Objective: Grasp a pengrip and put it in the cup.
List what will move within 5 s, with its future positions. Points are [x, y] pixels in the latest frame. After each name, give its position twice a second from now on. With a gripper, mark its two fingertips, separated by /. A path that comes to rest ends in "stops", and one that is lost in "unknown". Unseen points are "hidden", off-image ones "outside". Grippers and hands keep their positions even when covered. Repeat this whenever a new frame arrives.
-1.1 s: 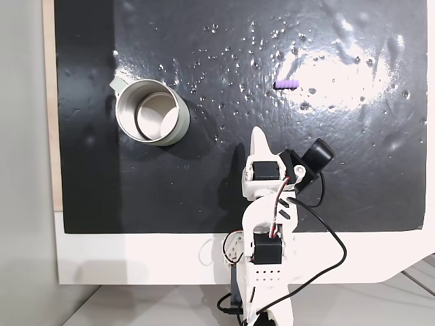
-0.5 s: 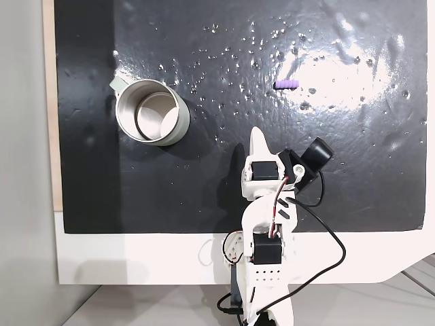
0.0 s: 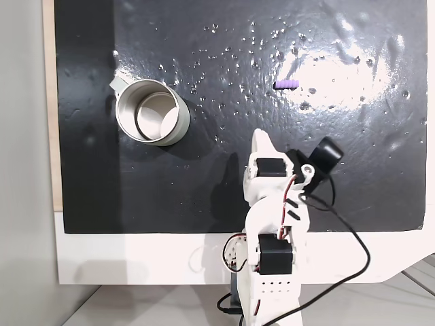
gripper: [259, 122]/[259, 122] [268, 101]/[299, 103] [297, 87]/[328, 91] [301, 86]/[328, 86] [304, 82]/[328, 81] [294, 78]/[316, 77] [289, 84]/[299, 83] [291, 79]/[292, 79] [294, 63]/[295, 63] [247, 70]/[248, 70] [159, 104]/[160, 104]

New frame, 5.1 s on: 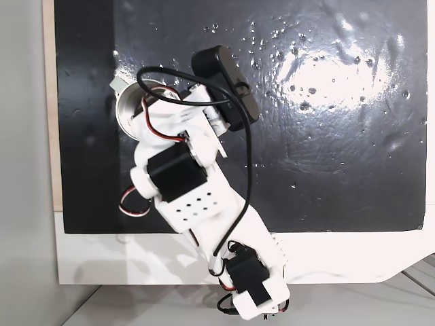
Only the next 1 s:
gripper: [156, 107]/[157, 106] [132, 103]/[133, 103] [132, 103]/[167, 74]

